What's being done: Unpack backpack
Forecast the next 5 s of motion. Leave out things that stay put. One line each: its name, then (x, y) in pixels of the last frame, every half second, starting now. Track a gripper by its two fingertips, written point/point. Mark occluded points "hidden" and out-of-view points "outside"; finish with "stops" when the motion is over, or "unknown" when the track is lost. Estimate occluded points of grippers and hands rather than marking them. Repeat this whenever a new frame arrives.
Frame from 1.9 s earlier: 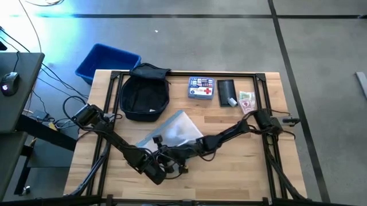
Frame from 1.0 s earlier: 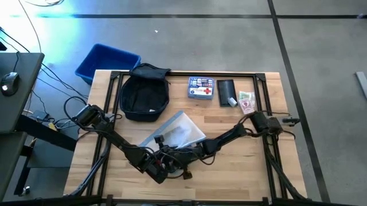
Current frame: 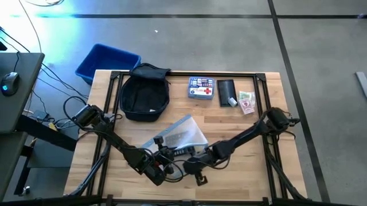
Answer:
small white roll: (232, 102) (232, 102) (232, 102) hidden hidden hidden (211, 151) hidden hidden hidden hidden
robot's right gripper: (185, 171)/(185, 171) (212, 134)/(212, 134) (237, 98)/(239, 97) (230, 100)/(238, 96) (226, 106)/(233, 101) (224, 112)/(226, 110) (206, 157)/(206, 153) (193, 146)/(194, 143) (186, 137)/(190, 130) (189, 148)/(191, 140) (186, 142)/(188, 137)

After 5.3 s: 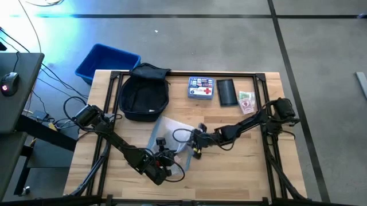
pink and white packet: (247, 106) (247, 106) hidden (237, 117) (230, 123) (230, 123) (230, 123) (225, 122) (224, 122) (224, 122) (222, 130)
robot's right gripper: (187, 144)/(188, 140) (217, 122)/(220, 118) (243, 107)/(246, 106) (234, 117)/(235, 116) (227, 124)/(231, 121) (221, 128)/(229, 119) (222, 127)/(230, 118) (219, 126)/(228, 118) (218, 121)/(228, 115) (217, 126)/(227, 118) (214, 130)/(220, 123)

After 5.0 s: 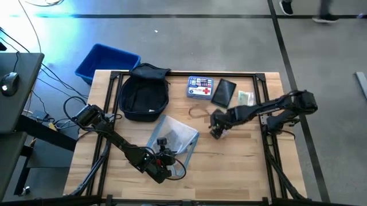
pink and white packet: (222, 130) (188, 152) hidden hidden hidden hidden hidden hidden hidden hidden hidden
robot's right gripper: (214, 130)/(220, 123) (188, 159)/(189, 150) (173, 148)/(175, 133) (177, 147)/(179, 135) (182, 174)/(179, 164) (172, 158)/(172, 152) (184, 172)/(182, 166) (179, 166)/(177, 158) (177, 164)/(175, 153) (176, 158)/(176, 154) (173, 137)/(175, 129)

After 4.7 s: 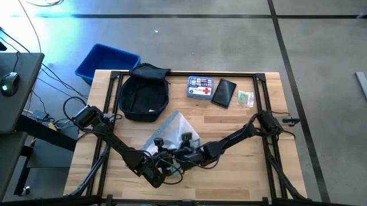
translucent zip pouch with blue trim: (170, 141) (171, 144) (169, 145) (169, 145) (169, 145) (169, 145) (168, 146) (167, 148) (164, 152) stops
robot's left gripper: (177, 150)/(177, 150) (176, 149)/(176, 149) (175, 150)/(175, 150) (175, 150)/(175, 150) (175, 150)/(175, 150) (175, 151)/(175, 151) (175, 151)/(175, 151) (175, 151)/(175, 151) (173, 157)/(173, 157) stops
robot's right gripper: (175, 148)/(176, 144) (173, 137)/(176, 126) (183, 154)/(183, 142) (188, 143)/(190, 132) (187, 137)/(188, 133) (180, 135)/(181, 131) (187, 140)/(187, 137) (174, 134)/(175, 132) (191, 140)/(192, 138) (216, 112)/(218, 110) (241, 104)/(244, 102)

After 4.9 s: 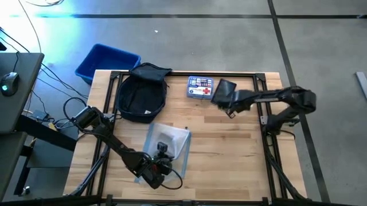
translucent zip pouch with blue trim: (163, 154) (165, 153) (165, 153) (165, 153) (165, 153) (167, 152) (172, 151) (174, 150) (172, 152) stops
green and white packet: hidden (245, 99) (245, 98) (245, 98) (237, 110) (219, 135) (198, 157) (185, 171) hidden hidden hidden
robot's right gripper: (240, 105)/(242, 103) (237, 99)/(244, 97) (239, 99)/(249, 98) (238, 101)/(244, 100) (238, 111)/(238, 111) (220, 135)/(220, 135) (201, 163)/(201, 163) (180, 166)/(180, 166) (176, 141)/(176, 138) (179, 150)/(178, 140) (182, 169)/(180, 164)

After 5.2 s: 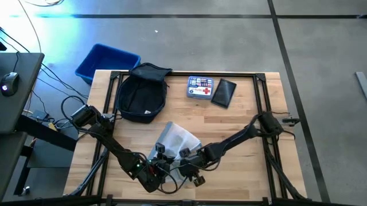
translucent zip pouch with blue trim: (173, 153) (171, 150) (171, 149) (169, 151) (166, 157) (165, 162) (163, 163) (162, 163) (163, 158) (164, 148) (166, 140)
robot's left gripper: (176, 157)/(176, 157) (176, 157)/(176, 157) (175, 157)/(175, 157) (175, 159)/(175, 159) (175, 159)/(175, 159) (173, 167)/(173, 167) (167, 164)/(167, 164) (168, 164)/(168, 164) (169, 162)/(169, 162) (172, 146)/(172, 146) (172, 147)/(172, 147)
robot's right gripper: (184, 173)/(184, 172) (171, 149)/(171, 149) (183, 161)/(183, 161) (176, 144)/(176, 144) (185, 145)/(185, 145) (178, 142)/(178, 142) (185, 144)/(185, 144) (181, 139)/(181, 133) (179, 135)/(179, 134) (197, 133)/(197, 132) (195, 139)/(195, 131)

